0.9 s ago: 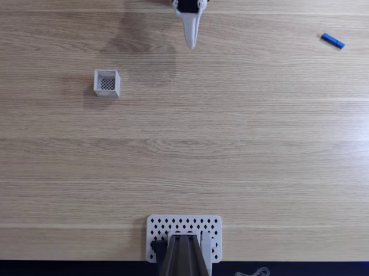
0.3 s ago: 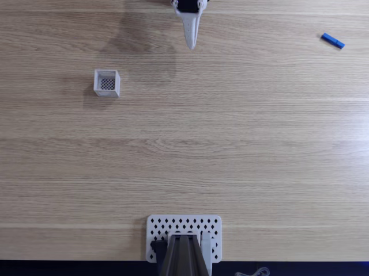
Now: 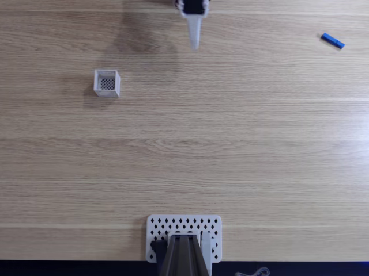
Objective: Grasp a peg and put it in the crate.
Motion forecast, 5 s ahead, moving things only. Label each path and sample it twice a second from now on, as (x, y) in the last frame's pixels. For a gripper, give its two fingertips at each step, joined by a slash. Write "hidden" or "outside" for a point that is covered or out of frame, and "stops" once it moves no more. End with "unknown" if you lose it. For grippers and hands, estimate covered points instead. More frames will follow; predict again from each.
blue peg: (333, 41) (333, 41) (333, 41) (333, 41) (333, 41) (333, 41) (333, 41) (333, 41) (332, 44) (329, 58) (230, 57)
gripper: (197, 48)/(197, 48) (198, 63)/(198, 63) (244, 67)/(244, 67) (281, 31)/(281, 31) (310, 8)/(310, 8) (335, 22)/(336, 20) (330, 42)/(339, 32) (330, 45)/(339, 34) (329, 44)/(330, 42) (323, 59)/(324, 58) (203, 81)/(206, 81)

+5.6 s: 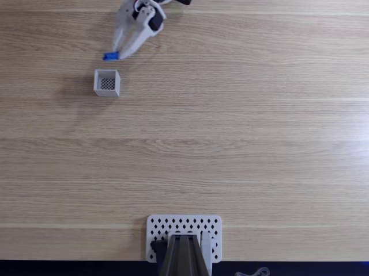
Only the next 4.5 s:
blue peg: (112, 56) (106, 66) (100, 76) (103, 78) (108, 78) stops
gripper: (114, 58)/(116, 59) (107, 70)/(108, 71) (102, 80)/(104, 80) (95, 76)/(97, 77) (95, 76)/(97, 77) (151, 80)/(151, 80) (193, 56)/(193, 56) (194, 52)/(194, 52) (194, 47)/(194, 47) (194, 47)/(194, 47)

